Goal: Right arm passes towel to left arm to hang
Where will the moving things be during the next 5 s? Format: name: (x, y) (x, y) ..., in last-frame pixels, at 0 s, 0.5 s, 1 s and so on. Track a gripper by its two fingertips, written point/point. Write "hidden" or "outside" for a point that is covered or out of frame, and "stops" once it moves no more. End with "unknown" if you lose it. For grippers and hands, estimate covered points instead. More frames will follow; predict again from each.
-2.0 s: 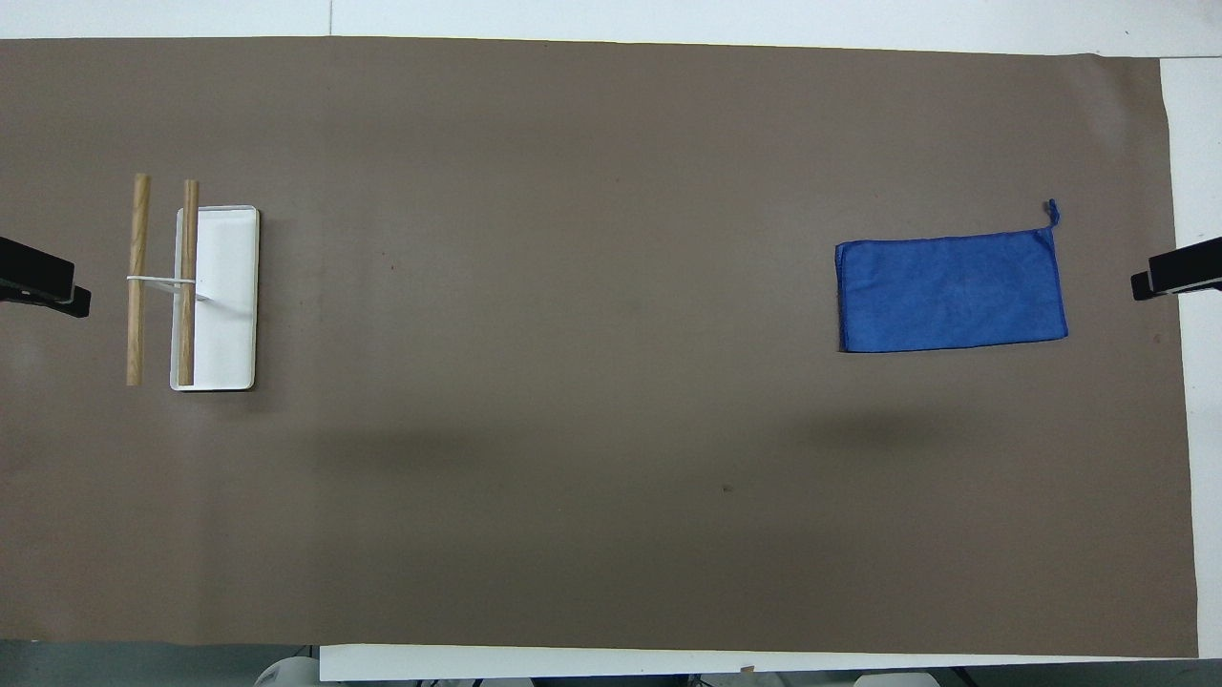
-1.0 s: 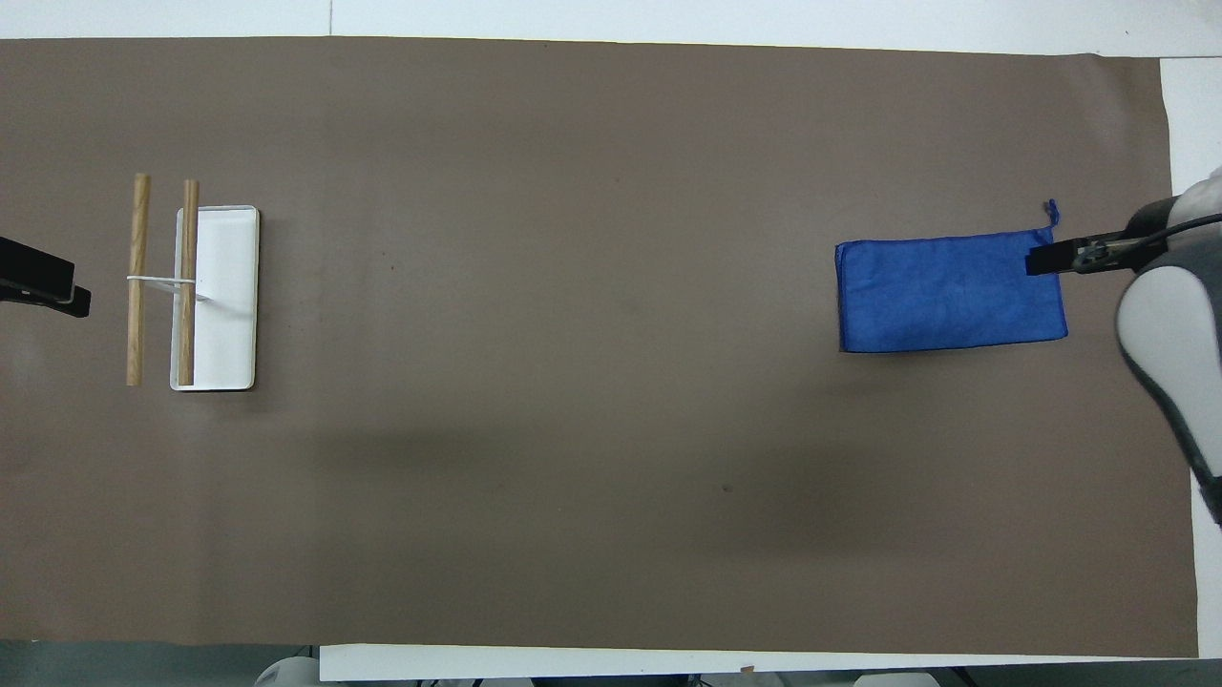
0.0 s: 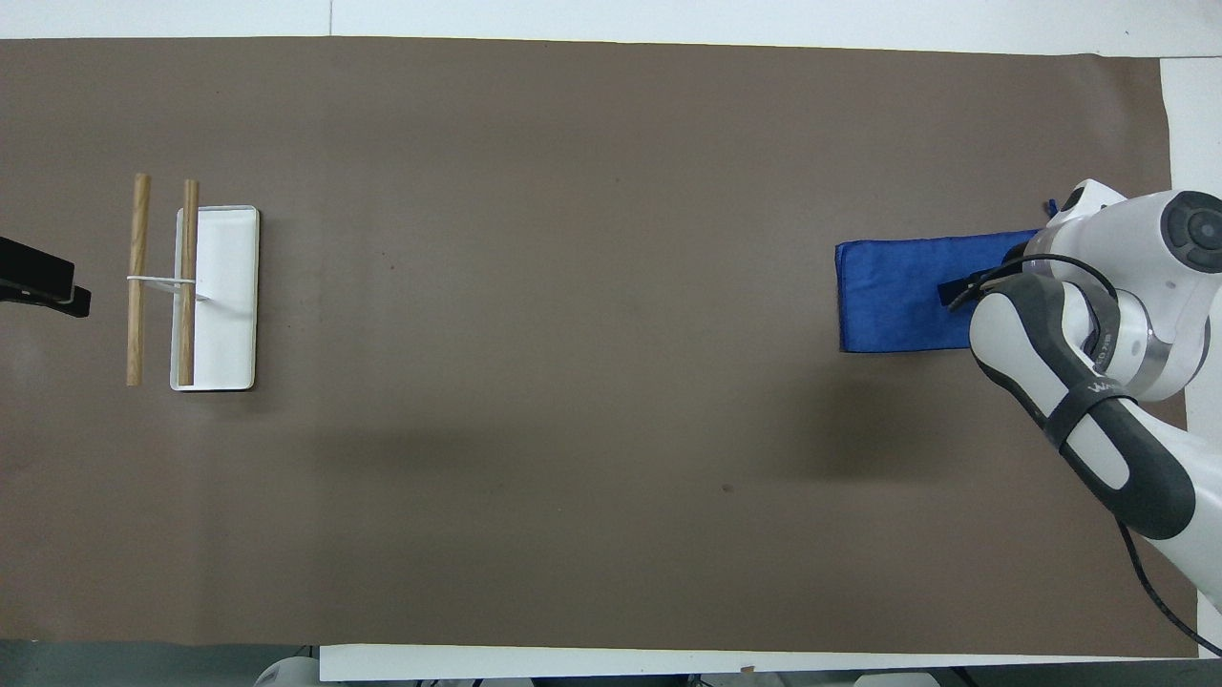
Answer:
blue towel: (951, 292) (951, 292) (940, 289) (916, 286) (806, 281) (605, 303) (470, 290) (414, 293) (400, 294) stops
robot's left gripper: (79, 301)/outside (79, 301)/outside (79, 301)/outside (79, 301)/outside (79, 301)/outside (73, 295)/outside (202, 220)/(177, 312) (306, 235)/(310, 324) (341, 258)/(349, 334) (363, 272)/(372, 331) (372, 300)/(372, 301)
robot's right gripper: (1007, 278)/(943, 293) (998, 285)/(942, 299) (968, 285)/(961, 286) (951, 277)/(948, 277) (822, 267)/(818, 265) (629, 268)/(627, 264) (499, 254)/(498, 250) (436, 258)/(435, 253) stops

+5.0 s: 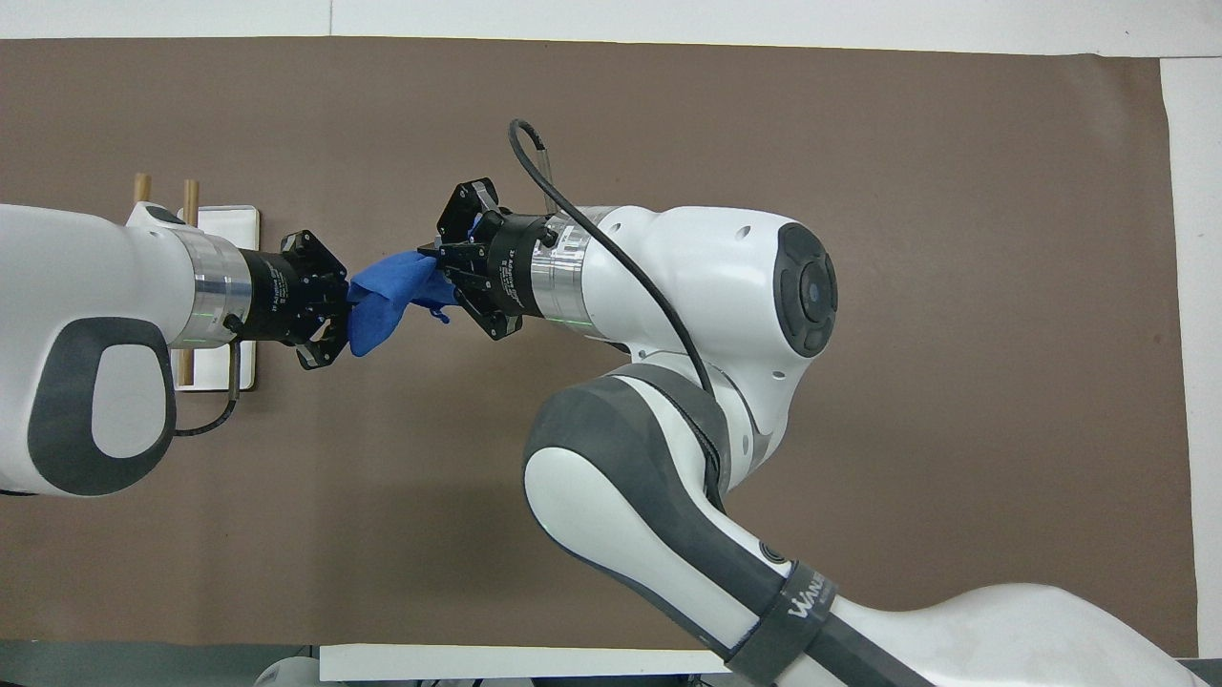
blue towel: (397, 294) (398, 294) (414, 293) (378, 297) (302, 275) (214, 230) (188, 211) (183, 196) (171, 205) (161, 217) (165, 221)
robot's left gripper: (372, 299)/(372, 301) (371, 298)/(371, 300) (368, 290)/(369, 292) (328, 254)/(328, 256) (229, 217)/(229, 219) (117, 183)/(117, 185) (75, 129)/(75, 131) (71, 121)/(71, 123) (41, 165)/(41, 166) (17, 212)/(17, 213) (30, 230)/(30, 231)
robot's right gripper: (430, 257)/(429, 252) (430, 257)/(429, 253) (442, 288)/(424, 223) (573, 287)/(516, 234) (852, 270)/(785, 265) (1075, 233)/(990, 234) (1176, 236)/(1081, 227) (1214, 275)/(1116, 267) outside/(1125, 265) stops

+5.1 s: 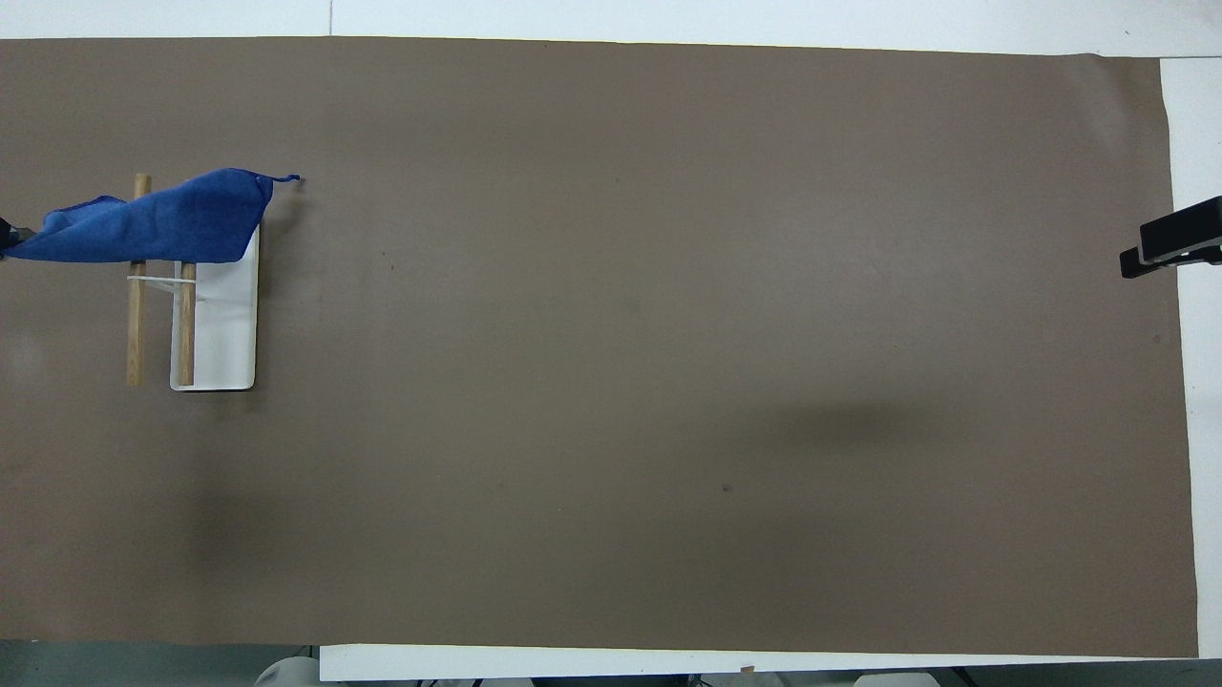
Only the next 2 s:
robot's left gripper: (33, 234)/(32, 236) (25, 242)/(20, 252) (2, 220)/outside (30, 218)/outside (82, 288)/outside
robot's right gripper: outside/(1129, 266) outside/(1129, 266) outside/(1137, 268) outside/(1148, 264) outside/(1148, 231)

